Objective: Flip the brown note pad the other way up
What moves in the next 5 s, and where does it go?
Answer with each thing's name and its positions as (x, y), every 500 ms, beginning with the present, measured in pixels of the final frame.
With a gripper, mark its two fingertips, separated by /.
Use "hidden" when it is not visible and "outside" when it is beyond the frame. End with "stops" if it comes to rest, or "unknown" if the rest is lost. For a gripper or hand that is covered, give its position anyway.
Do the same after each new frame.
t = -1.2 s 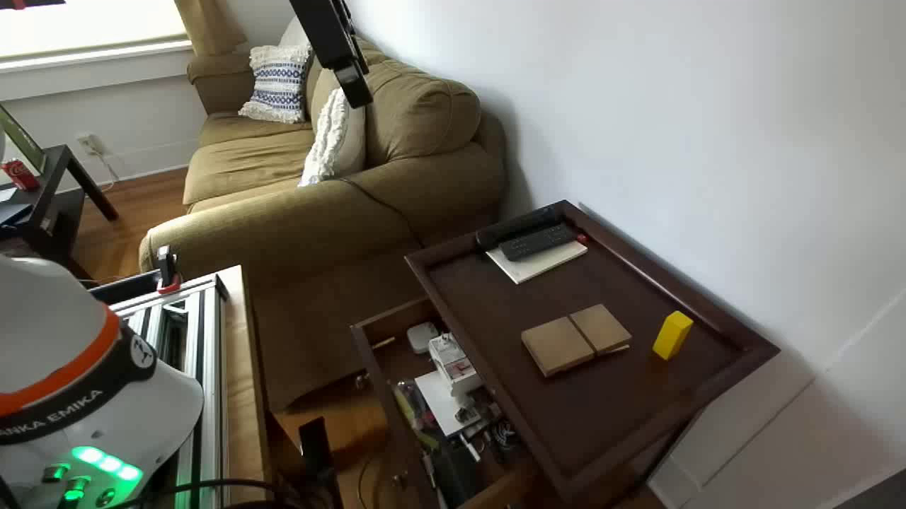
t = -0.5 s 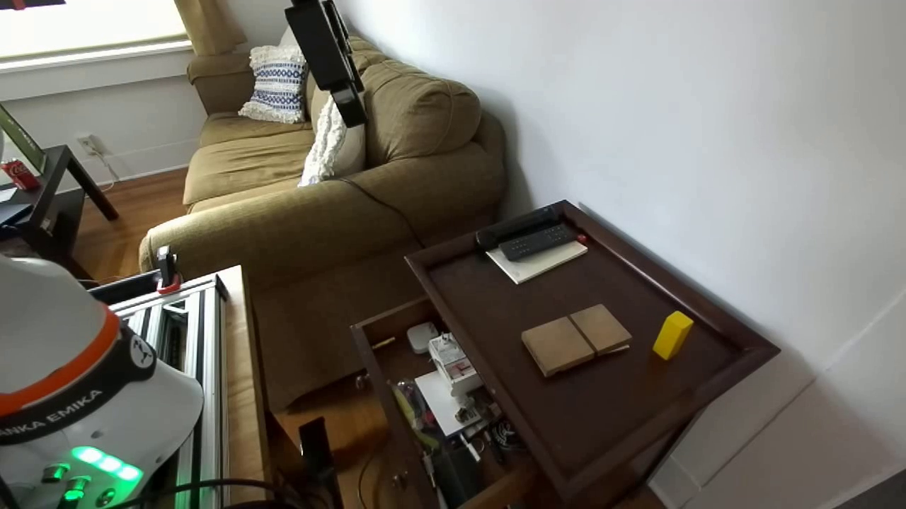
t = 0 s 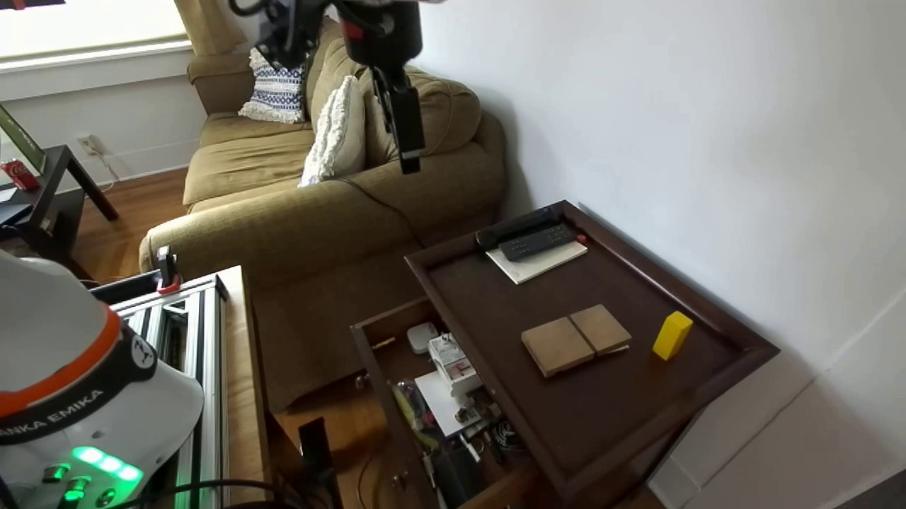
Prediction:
brown note pad: (576, 339) (576, 339) (576, 339) (576, 339) (576, 339) (576, 339) (576, 339) (574, 335) (569, 315) (568, 294) (566, 277)
gripper: (410, 170)/(394, 133) (504, 228)/(476, 189) (547, 281)/(519, 238) (558, 295)/(531, 252) (575, 308)/(547, 264) (575, 357)/(548, 310) (579, 369)/(553, 323) (581, 365)/(558, 318) (568, 338)/(555, 305) (570, 316)/(564, 300) (567, 287)/(563, 276)

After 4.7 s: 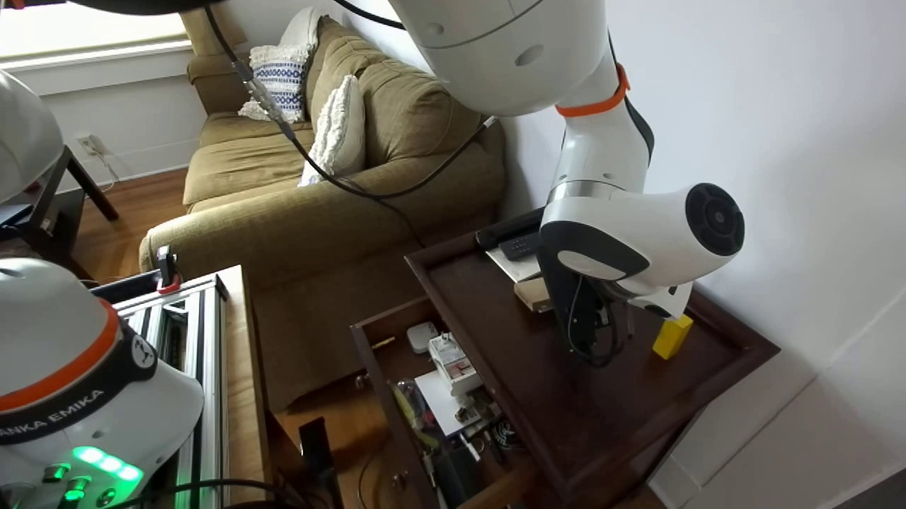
brown note pad: (568, 286) (564, 270) (560, 255) (571, 263) (571, 282) (575, 296) (580, 309) (571, 316) (563, 317) (555, 318) (551, 318)
gripper: (569, 306)/(564, 292) (566, 271)/(562, 261) (559, 258)/(554, 248) (582, 269)/(576, 259) (569, 282)/(562, 274) (580, 281)/(571, 277) (580, 292)/(571, 290) (573, 298)/(566, 296) (553, 294)/(536, 286) (538, 283)/(513, 260) (545, 259)/(522, 221)

